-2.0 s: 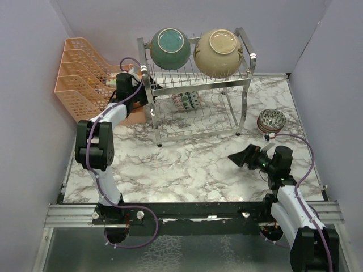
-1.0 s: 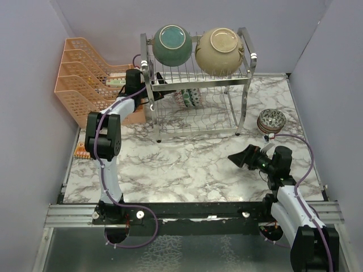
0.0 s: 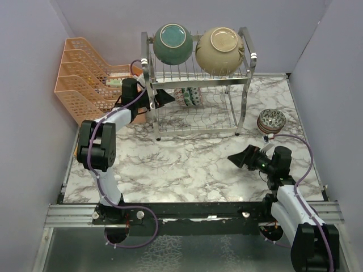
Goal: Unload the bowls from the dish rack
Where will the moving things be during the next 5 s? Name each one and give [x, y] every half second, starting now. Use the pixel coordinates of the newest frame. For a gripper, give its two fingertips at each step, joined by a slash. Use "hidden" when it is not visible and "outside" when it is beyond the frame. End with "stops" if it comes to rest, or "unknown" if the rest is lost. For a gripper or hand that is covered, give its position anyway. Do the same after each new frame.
large teal bowl: [173, 44] [173, 48] stops
robot's left gripper: [165, 103]/[175, 98] [168, 111]/[179, 106] [165, 111]/[177, 107] [165, 109]/[176, 103] [163, 105]/[173, 99] [166, 104]/[175, 97] [170, 103]/[179, 97] [170, 101]/[179, 94] [172, 101]/[181, 94] stops

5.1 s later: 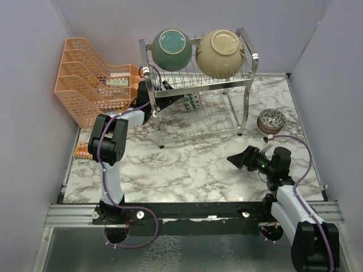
blue patterned bowl: [180, 101] [179, 101] [179, 101] [177, 98] [176, 96] [173, 96] [174, 99] [174, 105] [174, 108] [173, 109] [170, 109]
large teal bowl: [172, 50] [172, 50] [172, 50] [173, 50] [175, 49] [175, 49] [175, 49] [173, 50] [169, 52] [165, 54] [163, 55]
large beige bowl: [220, 54] [220, 54] [220, 54] [222, 53] [223, 52] [223, 52] [223, 52] [221, 53] [218, 54] [214, 54] [212, 54]
robot's left gripper: [174, 101]/[182, 95] [174, 100]/[182, 95] [173, 100]/[181, 95] [172, 98]/[181, 94] [168, 98]/[179, 94] [164, 102]/[175, 98] [166, 105]/[177, 101] [165, 110]/[175, 106] [163, 111]/[171, 108] [162, 112]/[170, 109] [160, 112]/[168, 109]

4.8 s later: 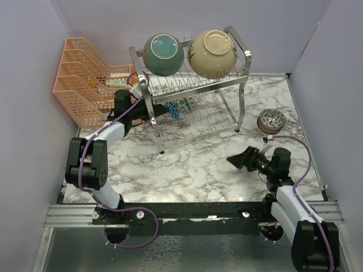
blue patterned bowl: [172, 109] [168, 109] [165, 109] [163, 109] [161, 107] [161, 107] [164, 109] [169, 112] [170, 113] stops
robot's left gripper: [161, 112]/[168, 109] [157, 113]/[165, 109] [152, 116]/[162, 112] [153, 114]/[162, 110] [150, 111]/[160, 105] [150, 113]/[160, 108] [155, 115]/[164, 110] [160, 118]/[168, 113] [162, 117]/[169, 113] [160, 120]/[168, 115] [161, 120]/[169, 116]
robot's right gripper: [228, 158]/[237, 159] [228, 158]/[237, 159] [228, 158]/[237, 160] [228, 158]/[237, 160] [228, 158]/[237, 160] [228, 158]/[237, 160] [225, 152]/[233, 151] [196, 141]/[203, 139] [189, 126]/[193, 127] [186, 125]/[191, 127] [183, 121]/[189, 123]

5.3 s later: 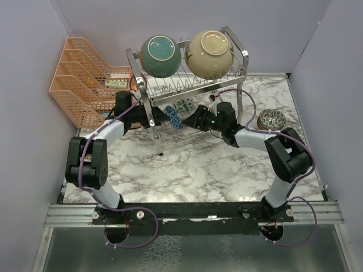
blue patterned bowl: [173, 117] [175, 116] [176, 116] [176, 116] [176, 116] [176, 117] [177, 123] [180, 127] [185, 132] [189, 134] [196, 135]
robot's left gripper: [162, 122]/[170, 118] [165, 122]/[171, 118] [166, 121]/[172, 117] [167, 121]/[172, 117] [167, 121]/[172, 116] [167, 122]/[172, 118] [162, 120]/[170, 115] [156, 121]/[166, 115] [150, 124]/[162, 120] [139, 131]/[153, 127] [131, 135]/[147, 132]
robot's right gripper: [182, 122]/[188, 124] [182, 121]/[188, 123] [181, 124]/[187, 126] [178, 120]/[182, 122] [179, 122]/[180, 122] [181, 121]/[181, 121] [183, 125]/[183, 125] [186, 128]/[186, 128] [191, 132]/[191, 132] [195, 133]/[196, 133] [203, 134]/[203, 134]

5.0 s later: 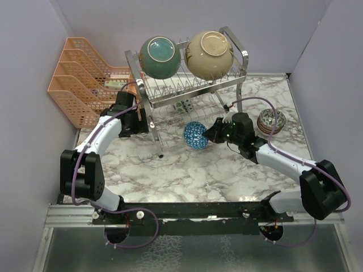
blue patterned bowl: [196, 135] [197, 138] [208, 131] [226, 126] [243, 122] [263, 119] [267, 118] [271, 117] stops
robot's left gripper: [131, 135]/[147, 132] [126, 133]/[142, 131] [125, 145]/[141, 143] [125, 141]/[140, 137] stops
robot's right gripper: [203, 133]/[203, 133] [205, 136]/[205, 136] [218, 128]/[218, 128] [237, 126]/[237, 126] [253, 124]/[254, 124] [275, 121]/[275, 121] [283, 114]/[283, 114] [284, 118]/[285, 118] [283, 124]/[283, 125] [282, 125]/[283, 126] [281, 122]/[284, 127]

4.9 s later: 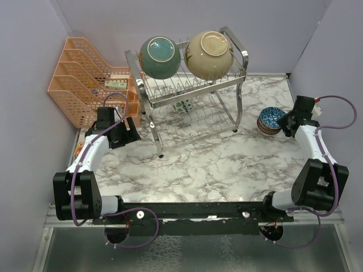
robot's left gripper: [126, 143]/[140, 138] [126, 142]/[140, 137] [130, 141]/[142, 135] [148, 129]/[159, 123] [154, 122]/[160, 116] [157, 119]/[162, 113] [156, 112]/[162, 106] [164, 110]/[169, 105] [170, 110]/[173, 106] [177, 108]/[181, 104] [178, 106]/[181, 102]
robot's right gripper: [281, 123]/[284, 127] [283, 116]/[289, 124] [268, 111]/[276, 119] [252, 115]/[259, 119] [247, 127]/[255, 131] [246, 129]/[254, 133] [246, 130]/[254, 134] [246, 130]/[254, 134] [245, 132]/[253, 135] stops

